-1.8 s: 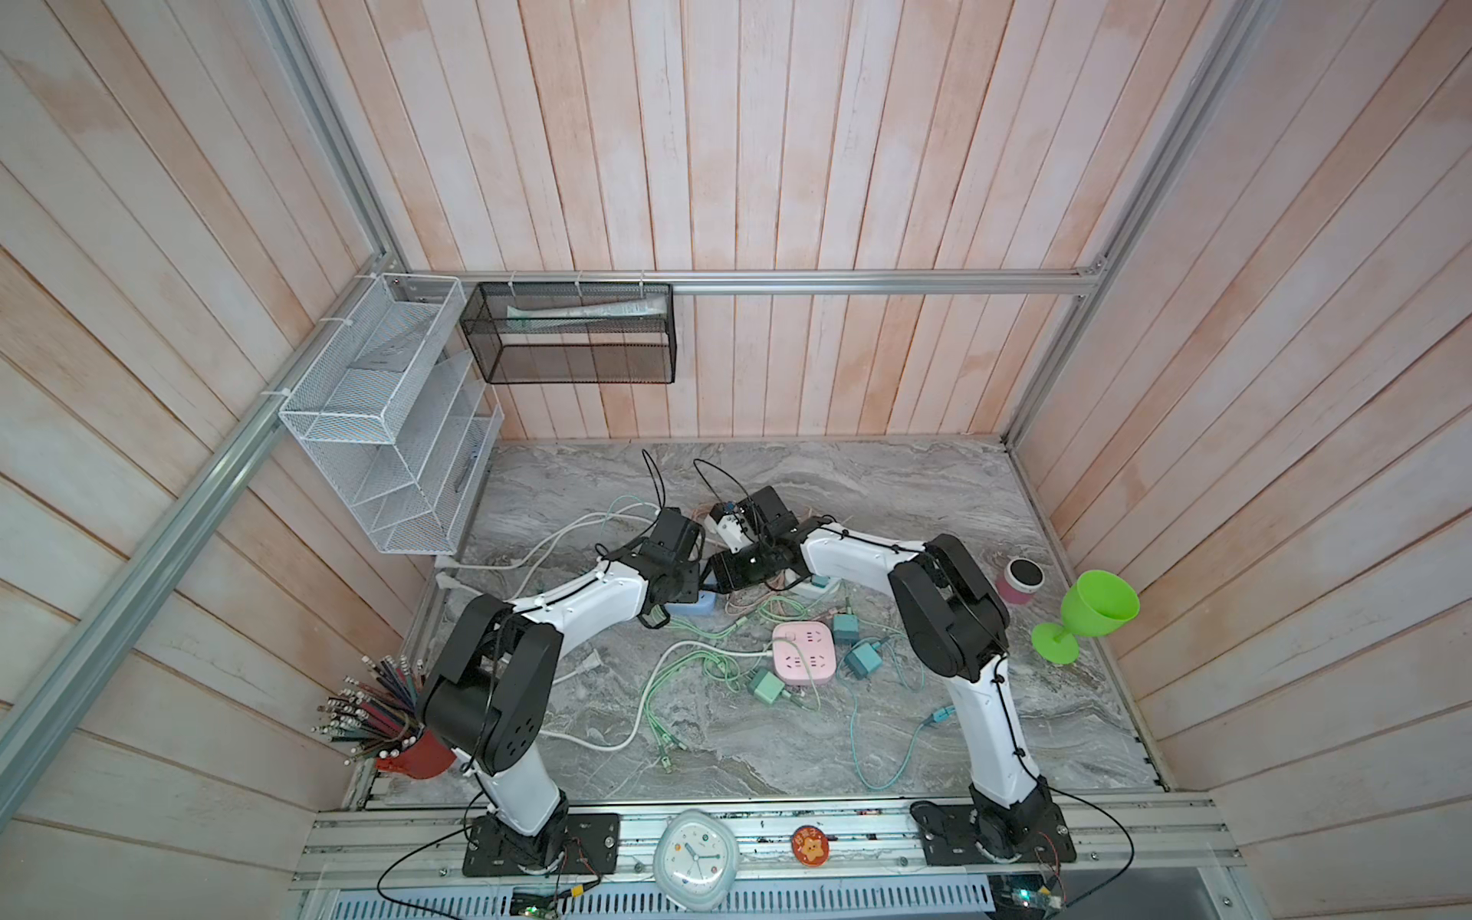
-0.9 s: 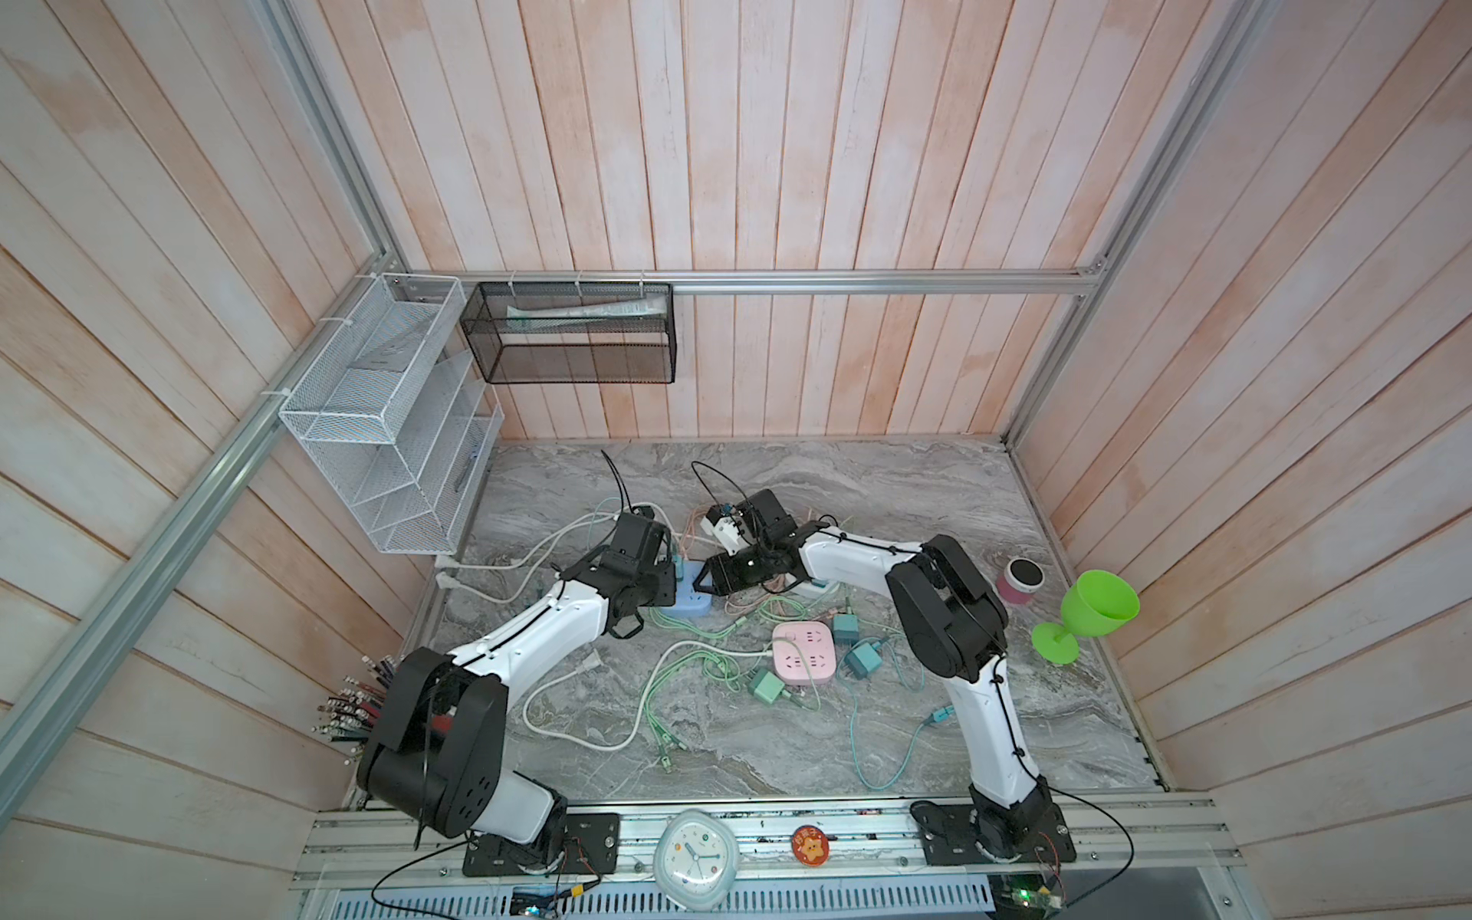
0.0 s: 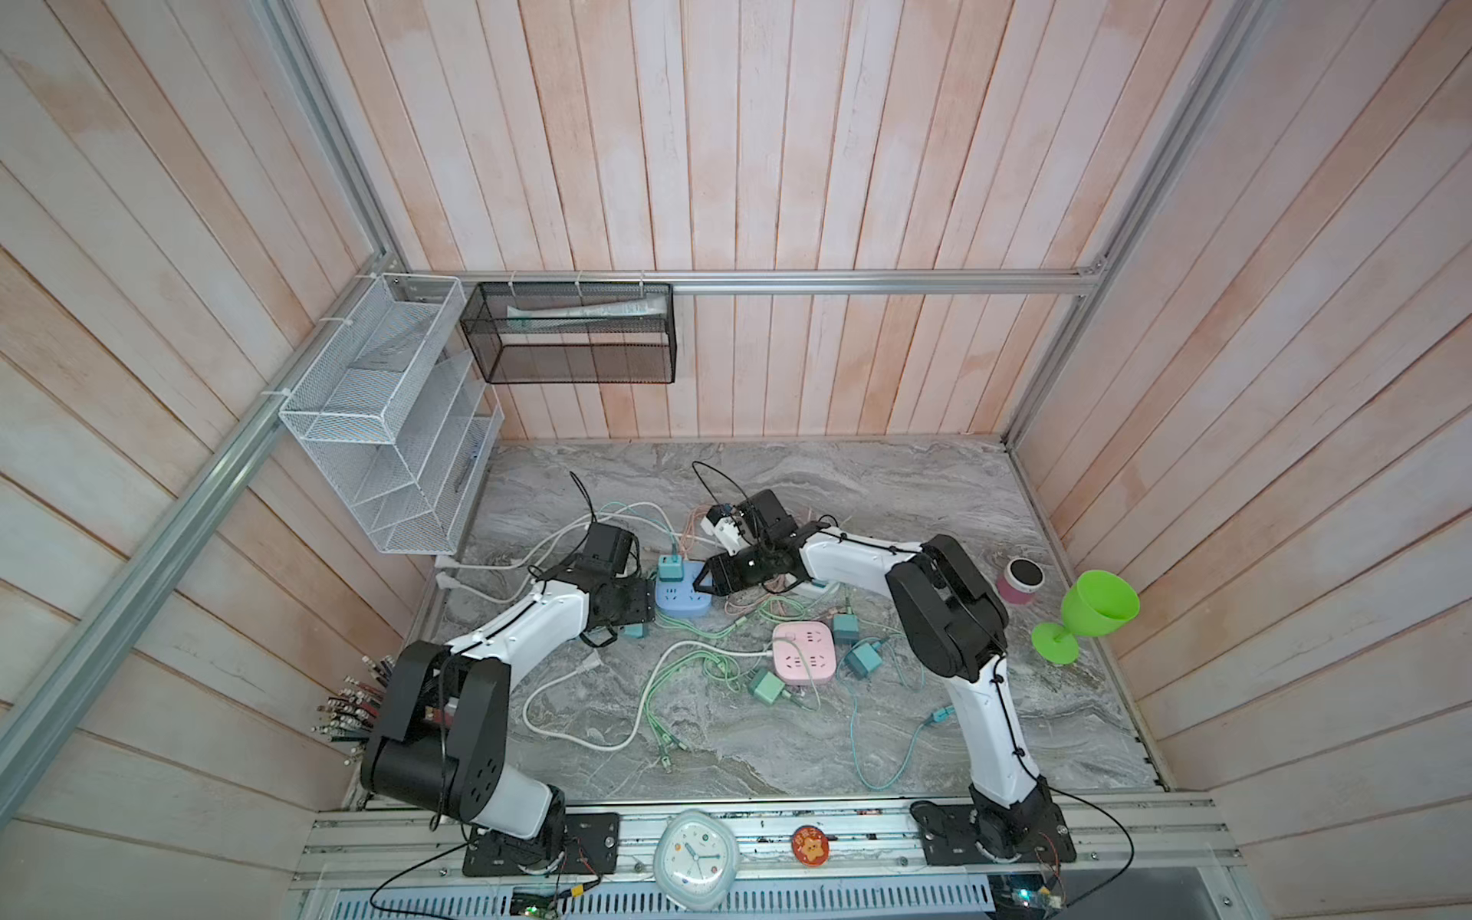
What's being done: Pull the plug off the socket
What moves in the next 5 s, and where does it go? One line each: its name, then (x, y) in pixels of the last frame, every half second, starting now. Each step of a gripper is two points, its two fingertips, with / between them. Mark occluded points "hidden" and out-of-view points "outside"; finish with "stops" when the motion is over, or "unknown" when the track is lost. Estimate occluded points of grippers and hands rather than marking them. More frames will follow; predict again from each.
left gripper: (649, 621)/(649, 593) (662, 596)/(662, 568) (685, 586)/(685, 559) (689, 583)/(691, 559) (692, 581)/(695, 560) (692, 586)/(696, 568) (696, 587)/(701, 569) (695, 585)/(700, 567) (694, 584)/(698, 566) (674, 575)/(674, 555) (658, 556)/(656, 537)

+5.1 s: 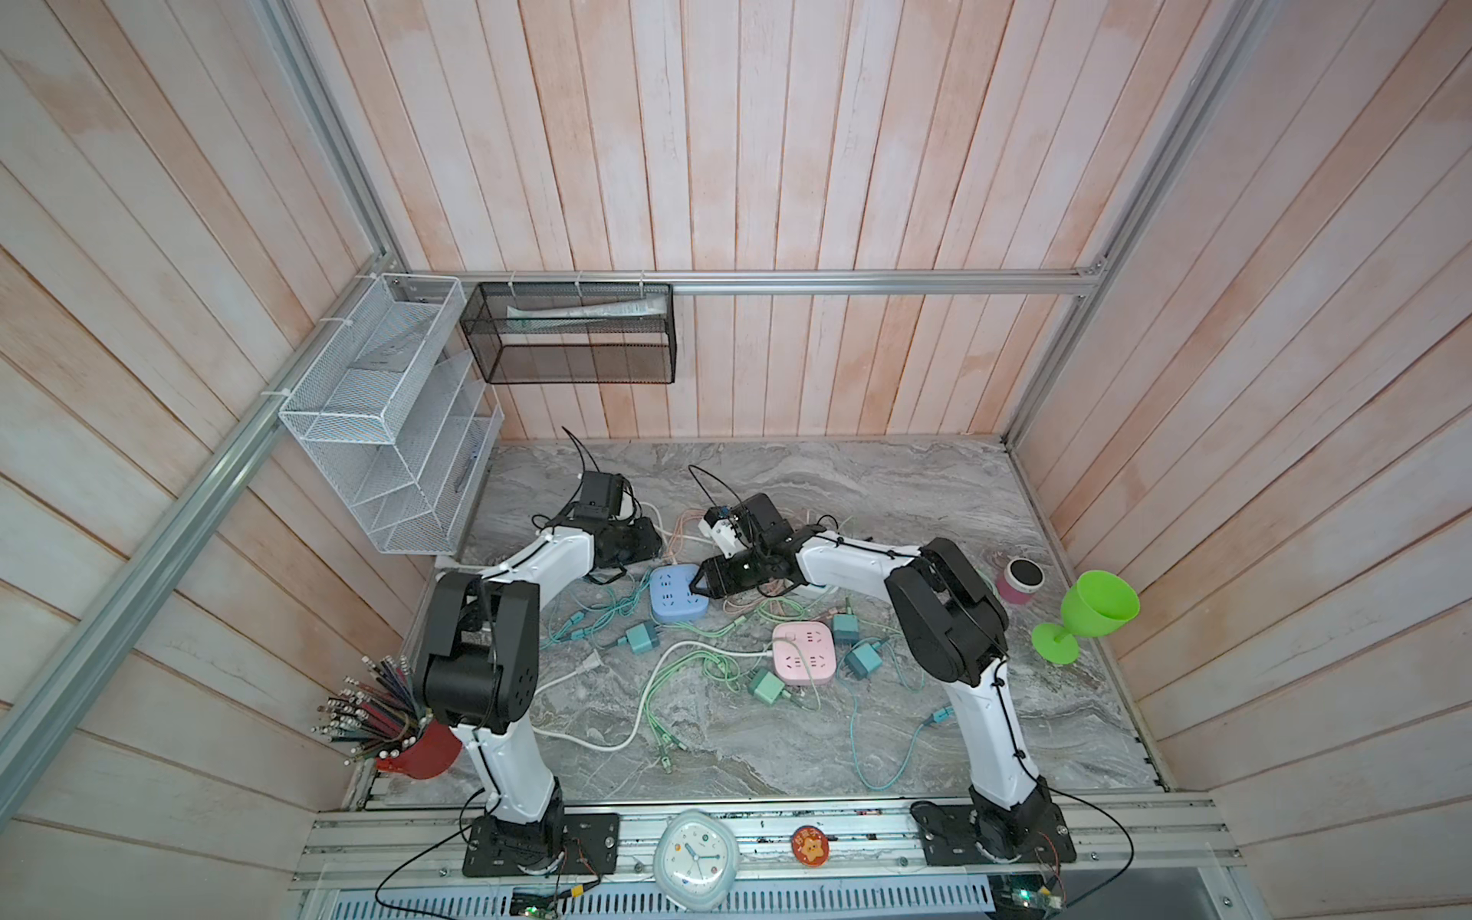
left gripper: (658, 552)/(655, 534) (665, 545)/(655, 515) (655, 536)/(646, 504) (741, 568)/(748, 538) (788, 575)/(802, 548) (812, 581)/(827, 557) (818, 583)/(834, 560) (813, 586)/(830, 563) stops
right gripper: (690, 591)/(692, 575) (697, 580)/(699, 559) (731, 561)/(722, 540) (825, 594)/(818, 571) (853, 593)/(844, 572) (842, 580)/(838, 561) (842, 572)/(840, 554) (845, 569)/(843, 552) stops

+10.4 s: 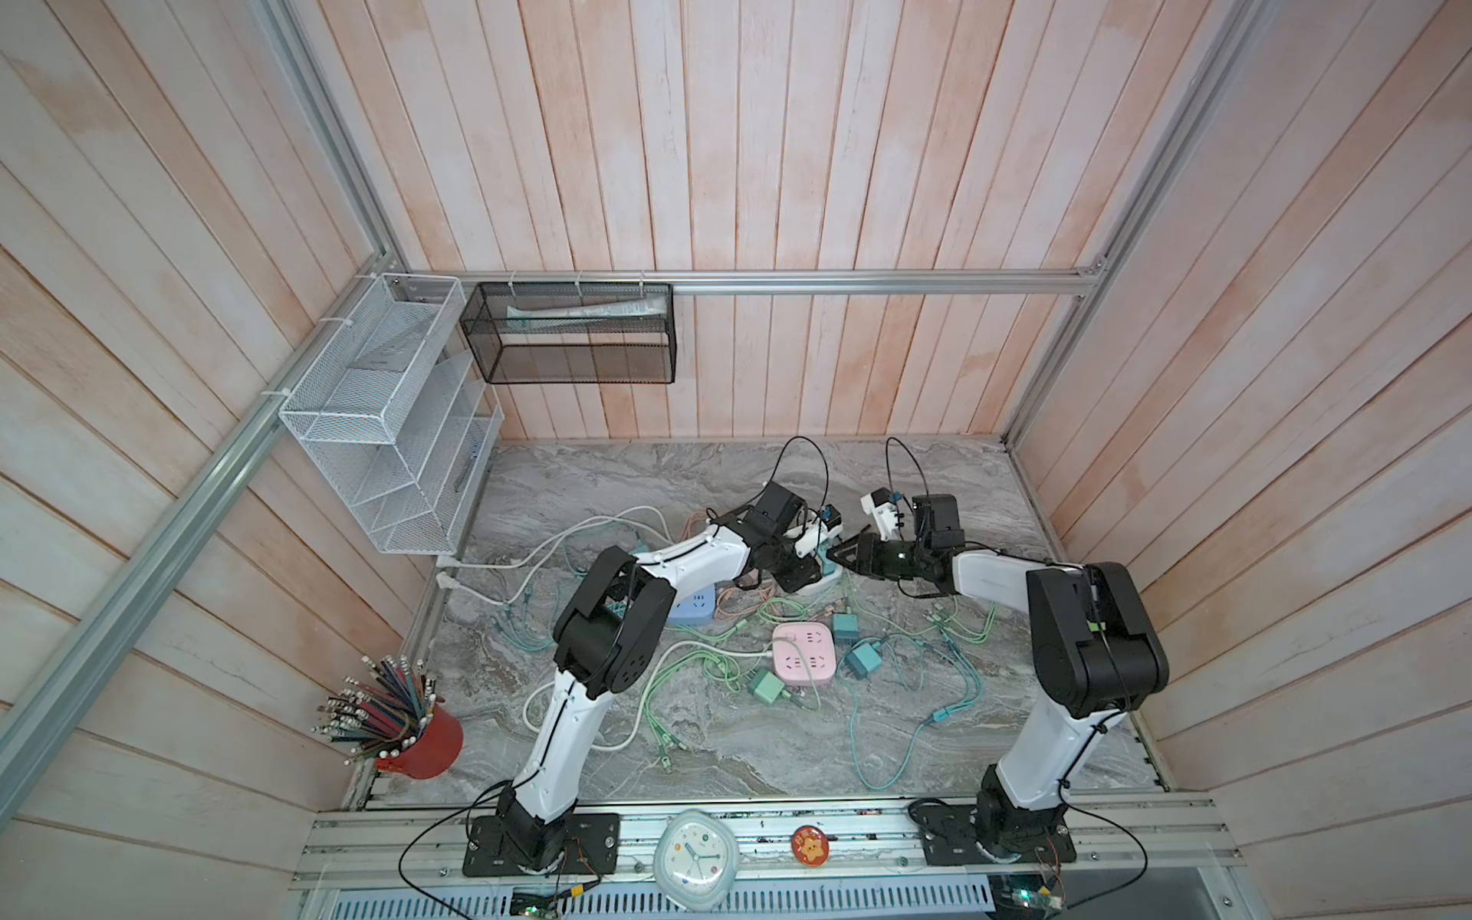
left gripper: (800, 589)/(819, 570) (803, 591)/(821, 573) (798, 578)/(817, 560) (779, 572)/(800, 551) (766, 560)/(787, 538) (760, 544)/(777, 524) (765, 543)/(780, 522) (771, 544)/(785, 521) (777, 551)/(791, 528) (787, 569)/(801, 547) (790, 575)/(804, 554)

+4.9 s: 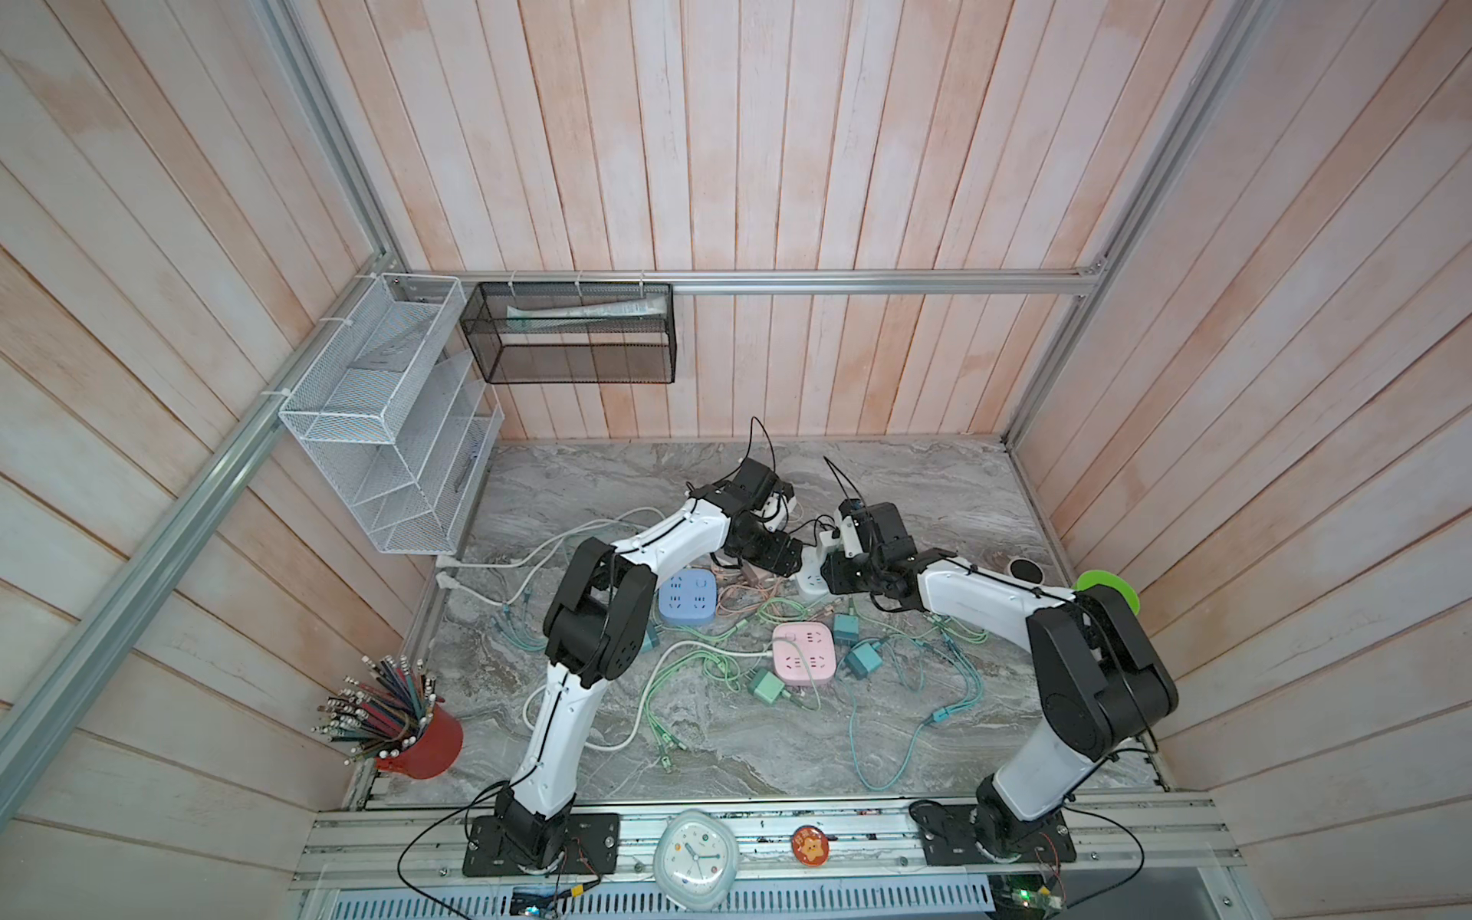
right gripper: (828, 586)/(823, 563) (830, 586)/(823, 563) (833, 591)/(826, 568) (830, 590)/(823, 567) (828, 584)/(821, 563) (828, 583)/(821, 563) (830, 580)/(823, 559) (828, 575)/(821, 554) (854, 584)/(849, 563) (874, 595)/(870, 575) (884, 599)/(878, 577)

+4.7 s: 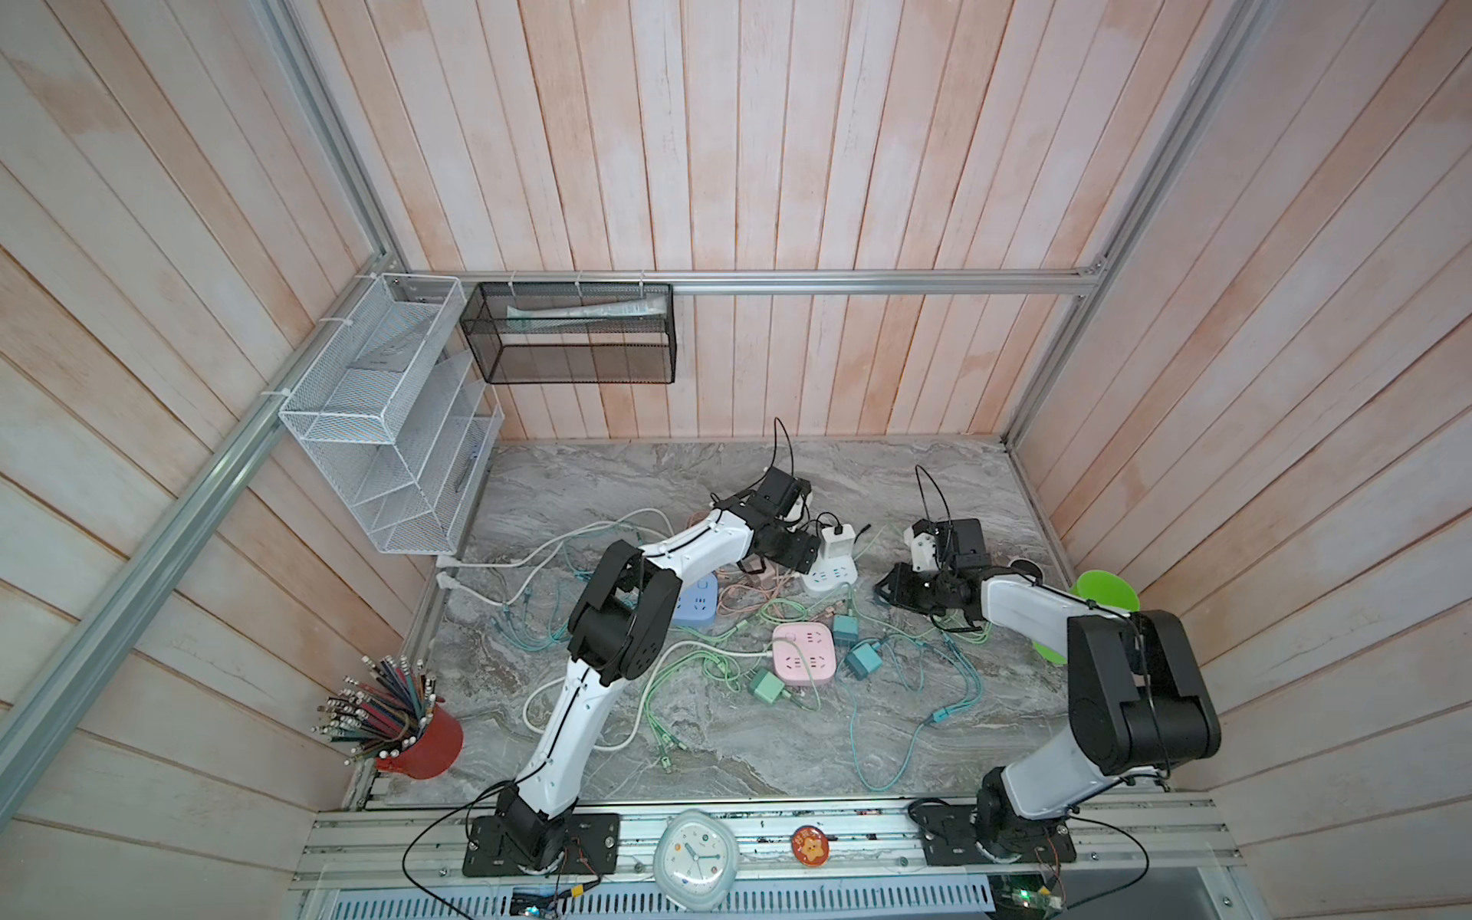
right gripper: (879, 600)/(874, 582) (888, 598)/(881, 573) (877, 587)/(870, 561) (854, 580)/(847, 555) (831, 574)/(824, 548) stops

